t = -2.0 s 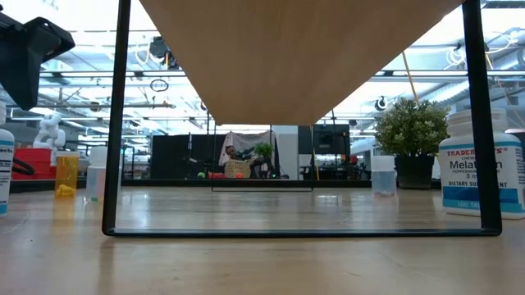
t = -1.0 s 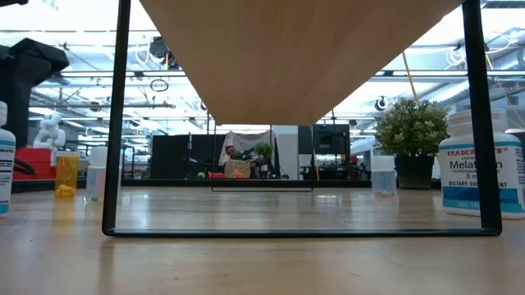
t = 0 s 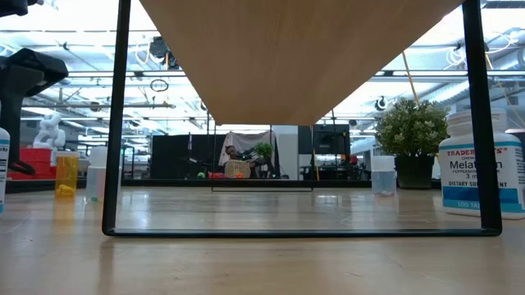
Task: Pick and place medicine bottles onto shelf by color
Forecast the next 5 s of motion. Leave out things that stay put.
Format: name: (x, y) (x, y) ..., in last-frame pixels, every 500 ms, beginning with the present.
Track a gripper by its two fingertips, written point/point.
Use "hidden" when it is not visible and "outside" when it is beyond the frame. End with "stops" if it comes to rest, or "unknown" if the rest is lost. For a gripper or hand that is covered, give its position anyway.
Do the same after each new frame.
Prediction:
white bottle with blue label: (2, 162) (1, 141) (32, 44) (70, 2) hidden hidden hidden hidden hidden hidden hidden
left gripper: (11, 166)/(0, 164) (7, 152)/(0, 147) (29, 93)/(0, 78) outside outside outside outside outside outside outside outside

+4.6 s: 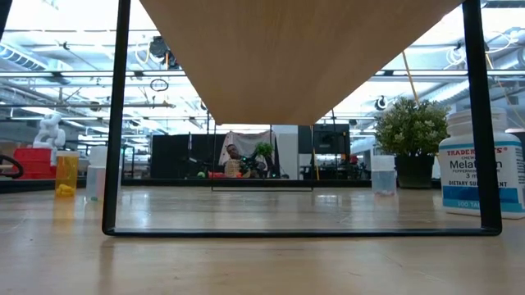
right gripper: outside outside outside outside outside outside outside (437, 67)/(501, 31) (439, 111)/(511, 93) (446, 148)/(523, 139) (442, 153)/(523, 148)

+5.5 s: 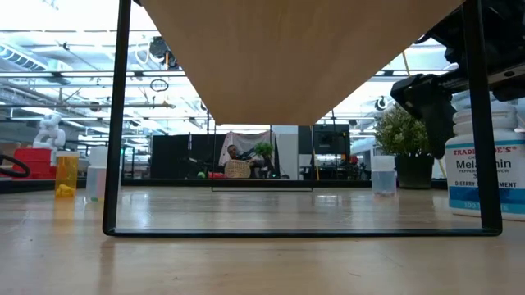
white melatonin bottle: (490, 163) (489, 163) (486, 146) (480, 105) (450, 67) hidden hidden hidden hidden hidden hidden
right gripper: (438, 158)/(523, 156) (441, 161)/(523, 158) (444, 147)/(517, 140) (447, 108)/(496, 92) (423, 71)/(449, 52) outside outside outside outside outside outside

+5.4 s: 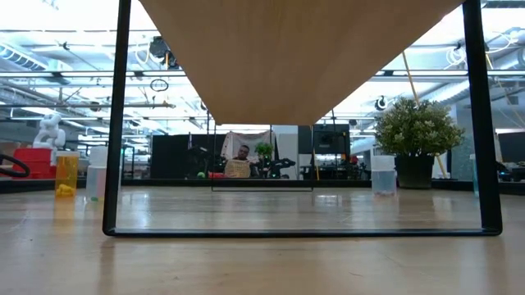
clear pill bottle with white cap: (103, 175) (103, 175) (103, 175) (103, 175) (103, 175) (103, 175) (103, 175) (103, 175) (103, 175) (102, 175) (92, 174)
left gripper: outside outside outside outside outside outside (135, 55)/(128, 49) (109, 119)/(109, 102) (113, 148)/(114, 138) (112, 165)/(113, 162) (100, 170)/(98, 173)

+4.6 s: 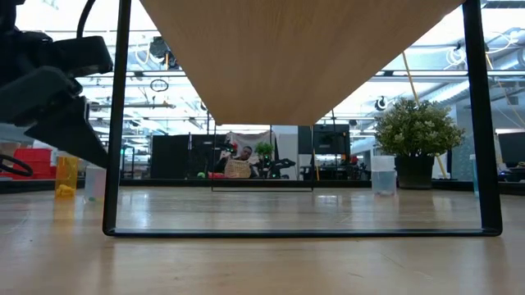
clear pill bottle with white cap: (101, 175) (89, 174) (86, 174) (84, 175) (90, 174) (94, 174) (94, 174) (95, 173) (97, 167) hidden hidden
left gripper: (111, 166)/(112, 165) (98, 170)/(94, 176) (85, 168)/(81, 174) (71, 165)/(69, 170) (73, 168)/(71, 174) (76, 171)/(76, 177) (90, 169)/(91, 172) (104, 166)/(107, 168) (105, 157)/(109, 157) outside outside

